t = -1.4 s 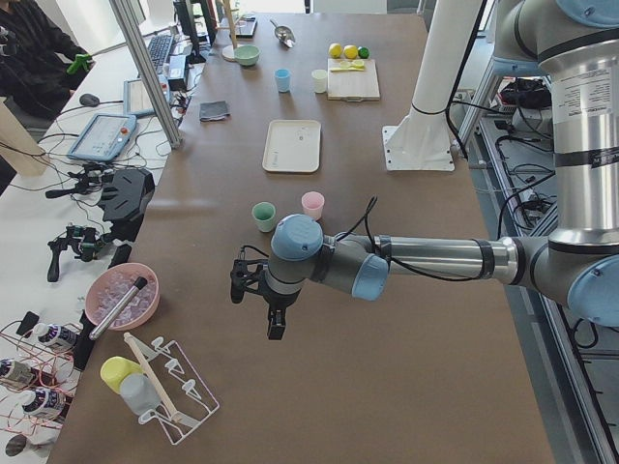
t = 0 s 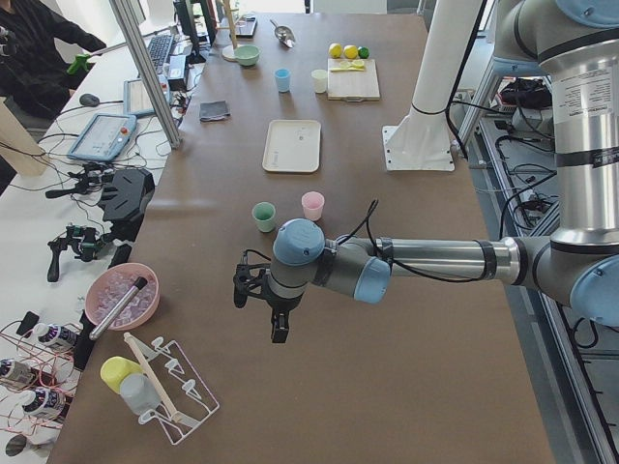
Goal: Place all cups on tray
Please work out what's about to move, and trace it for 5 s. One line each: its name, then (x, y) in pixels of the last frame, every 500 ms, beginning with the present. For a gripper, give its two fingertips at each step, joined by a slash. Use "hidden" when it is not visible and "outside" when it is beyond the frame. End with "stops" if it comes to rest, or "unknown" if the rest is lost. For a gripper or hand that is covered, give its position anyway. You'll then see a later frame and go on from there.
robot's left gripper: (275, 337)/(276, 302) (276, 338)/(277, 303) (276, 338)/(277, 303) (276, 337)/(277, 302) (267, 326)/(271, 291) (266, 300)/(268, 266) (276, 272)/(277, 241) (287, 256)/(286, 228) (295, 248)/(293, 221) (301, 243)/(299, 218) (309, 232)/(307, 207)
robot's right gripper: (308, 13)/(309, 5) (308, 13)/(308, 5) (308, 13)/(308, 5) (308, 13)/(308, 5) (303, 9)/(303, 1) (301, 15)/(302, 7) (301, 33)/(302, 26) (308, 53)/(310, 46) (313, 68)/(314, 60) (318, 70)/(319, 61) (319, 71)/(320, 61)

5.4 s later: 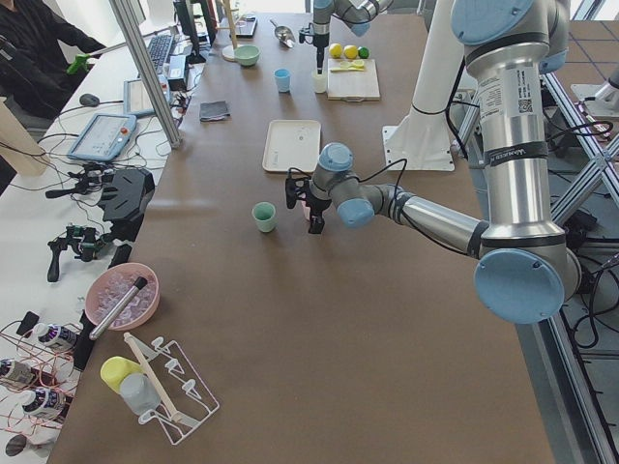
pink cup: (312, 206) (312, 206) (312, 205) (312, 203) (312, 200) (309, 189) (300, 155) (304, 144) (306, 144) (306, 148) (307, 151)
cream cup: (320, 81) (321, 81) (321, 82) (317, 82) (313, 83) (309, 88) (306, 102) hidden hidden hidden (300, 123)
robot's left gripper: (310, 232)/(308, 208) (311, 232)/(309, 208) (314, 226)/(312, 203) (313, 221)/(312, 205) (314, 216)/(314, 214) (310, 200)/(310, 199) (301, 163)/(301, 163) (305, 151)/(305, 150) (307, 153)/(307, 152) (308, 157)/(307, 157) (308, 158)/(305, 149)
robot's right gripper: (320, 75)/(320, 65) (322, 78)/(322, 75) (321, 74)/(321, 74) (314, 70)/(314, 70) (310, 73)/(310, 73) (311, 84)/(311, 84) (307, 103)/(307, 102) (304, 113)/(304, 113) (300, 119)/(301, 116) (294, 110)/(297, 101) (277, 79)/(281, 69)

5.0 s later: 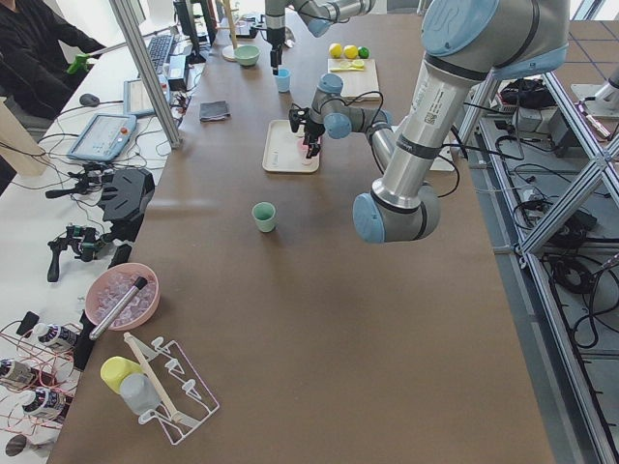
green cup: (264, 217) (264, 217) (264, 217) (264, 217) (264, 217) (264, 217) (264, 216) (265, 214) (264, 207) (258, 170) (261, 152)
blue cup: (282, 80) (282, 80) (283, 80) (284, 80) (284, 79) (283, 78) (276, 74) (269, 69) (265, 70) (273, 89) hidden
robot's left gripper: (307, 158)/(305, 148) (294, 158)/(292, 141) (276, 175)/(277, 156) (260, 205)/(265, 186) (251, 222)/(257, 202) (250, 227)/(254, 208) (253, 234)/(257, 214) (262, 229)/(264, 217) (260, 216)/(260, 215) (252, 181)/(252, 181) (264, 158)/(264, 158)
robot's right gripper: (277, 78)/(280, 68) (276, 69)/(277, 58) (284, 71)/(285, 61) (289, 76)/(288, 66) (289, 78)/(289, 70) (284, 72)/(284, 71) (276, 64)/(276, 64) (269, 61)/(269, 60) (265, 62)/(265, 61) (273, 80)/(274, 80) (277, 104)/(277, 104)

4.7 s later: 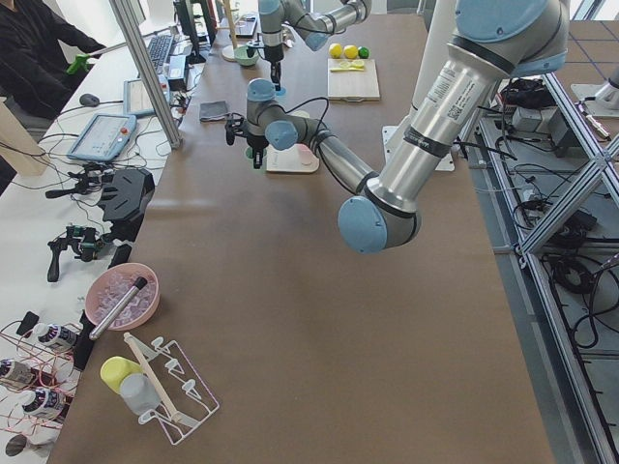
green cup: (255, 153) (267, 150) (278, 148) (283, 150) (281, 153) stops
blue cup: (277, 99) hidden hidden hidden hidden hidden hidden hidden (278, 126) stops
robot's left gripper: (257, 168)/(257, 168) (270, 154)/(270, 153) (282, 153)/(281, 153) (285, 157)/(285, 157) (280, 160)/(280, 160) (267, 158)/(266, 142) (247, 171)/(251, 152) (228, 229)/(237, 206) (219, 283)/(228, 256) (224, 318)/(234, 286) (240, 324)/(249, 290)
robot's right gripper: (278, 92)/(278, 92) (278, 112)/(278, 111) (282, 118)/(282, 117) (274, 114)/(276, 105) (265, 102)/(269, 92) (260, 87)/(263, 79) (258, 67)/(260, 58) (266, 54)/(267, 45) (276, 39)/(277, 29) (293, 18)/(293, 9) (305, 5)/outside

